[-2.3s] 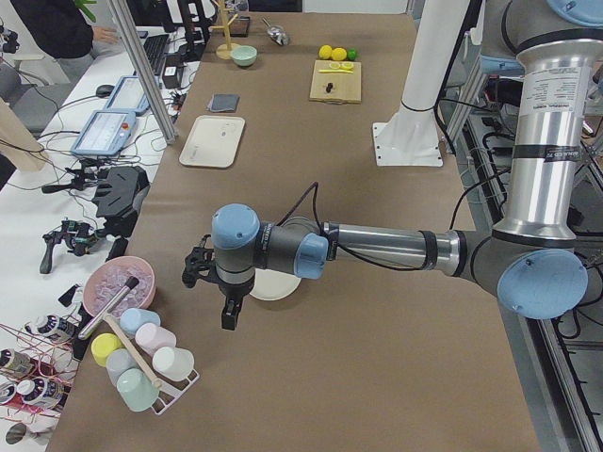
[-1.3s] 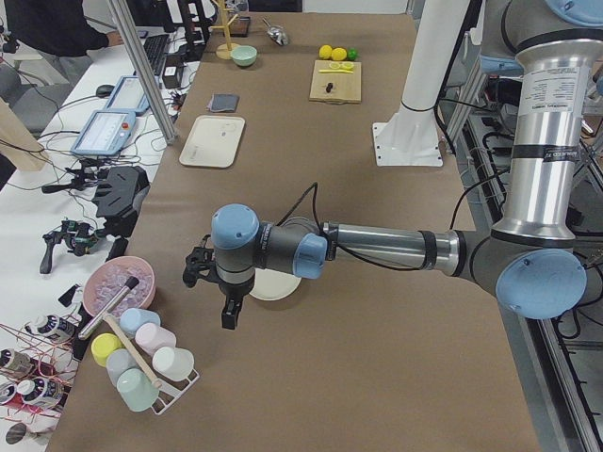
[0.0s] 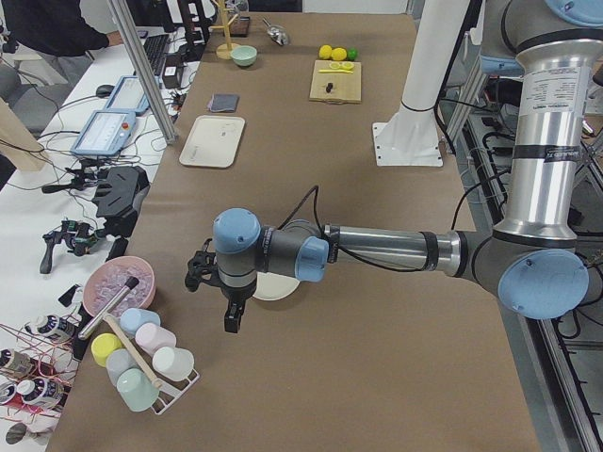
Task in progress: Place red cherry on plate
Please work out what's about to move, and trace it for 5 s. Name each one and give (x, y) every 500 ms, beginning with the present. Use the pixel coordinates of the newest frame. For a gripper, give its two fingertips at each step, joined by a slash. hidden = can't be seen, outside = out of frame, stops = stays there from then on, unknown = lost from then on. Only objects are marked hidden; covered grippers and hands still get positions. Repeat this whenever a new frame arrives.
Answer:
cream round plate: (273, 279) (273, 279) (273, 279) (273, 279) (273, 276) (273, 272) (272, 268) (267, 258) (263, 247) (258, 224) (255, 159)
robot's left gripper: (236, 327)/(245, 294) (236, 327)/(245, 294) (236, 327)/(245, 294) (233, 315)/(244, 284) (241, 308)/(249, 278) (261, 308)/(267, 281) (268, 309)/(273, 285) (271, 299)/(272, 296) (268, 294)/(268, 292) (245, 249)/(245, 248) (255, 184)/(255, 182)

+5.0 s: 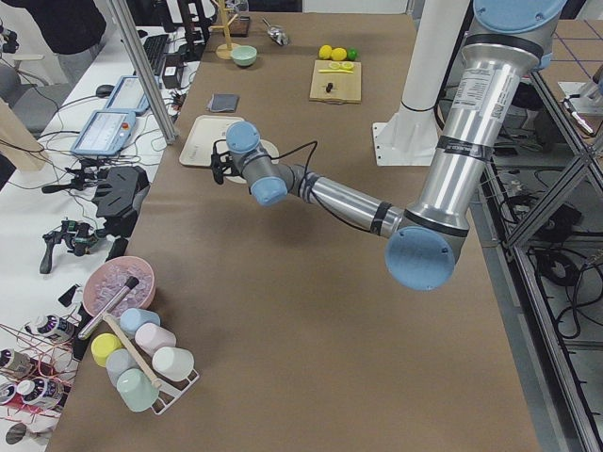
cream round plate: (253, 160) (279, 144) (294, 139) (302, 141) stops
robot's left gripper: (252, 188)/(252, 187) (287, 155)/(286, 154) (308, 158)/(308, 157) (308, 159)/(307, 153) (287, 162)/(282, 142) (272, 166)/(271, 146) (270, 171)/(269, 150) (270, 174)/(269, 153) stops
robot's right gripper: outside outside (283, 18)/(283, 11) (286, 42)/(285, 34) (301, 59)/(299, 50) (315, 78)/(311, 69) (325, 81)/(315, 73) (331, 88)/(320, 80) (330, 91)/(323, 86) (329, 91)/(326, 89) (324, 90)/(321, 88)

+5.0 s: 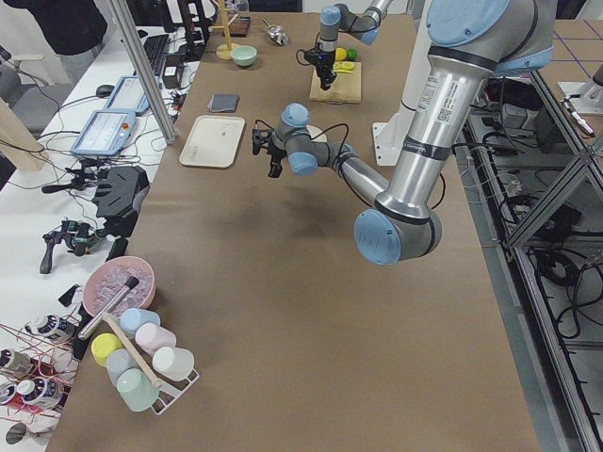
dark red cherry pair: (326, 86) (315, 102) (311, 120) (313, 141) stops
robot's left gripper: (270, 176)/(270, 156) (257, 202)/(258, 181) (246, 250)/(251, 226) (237, 276)/(244, 249) (234, 304)/(244, 273) (234, 326)/(244, 292) (236, 328)/(246, 294) (236, 327)/(246, 293) (238, 329)/(247, 294) stops
robot's right gripper: (325, 89)/(322, 87) (312, 104)/(309, 102) (304, 129)/(303, 126) (309, 147)/(306, 141) (289, 133)/(286, 121) (278, 78)/(276, 66) (283, 22)/(281, 12) outside outside stops

